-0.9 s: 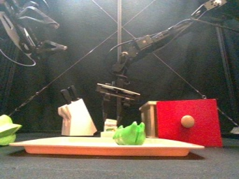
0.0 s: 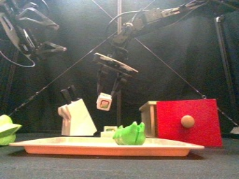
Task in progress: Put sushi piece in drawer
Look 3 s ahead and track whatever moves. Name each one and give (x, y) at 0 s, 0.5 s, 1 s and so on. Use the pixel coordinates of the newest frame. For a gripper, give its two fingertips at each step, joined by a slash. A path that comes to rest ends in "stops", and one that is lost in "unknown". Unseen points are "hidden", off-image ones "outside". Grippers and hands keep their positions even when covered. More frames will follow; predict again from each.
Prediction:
white sushi roll piece with red and green filling: (104, 102) (118, 87) (133, 72) (160, 83) (179, 98) (181, 105) hidden
robot's left gripper: (65, 48)/(56, 26) (65, 48)/(56, 26) (65, 49)/(56, 27) (65, 50)/(56, 28) (64, 51)/(56, 30) stops
robot's right gripper: (96, 90)/(111, 96) (108, 76)/(123, 83) (121, 55)/(136, 65) (153, 62)/(168, 72) (169, 79)/(185, 87) (172, 90)/(189, 96) (174, 93)/(193, 99)

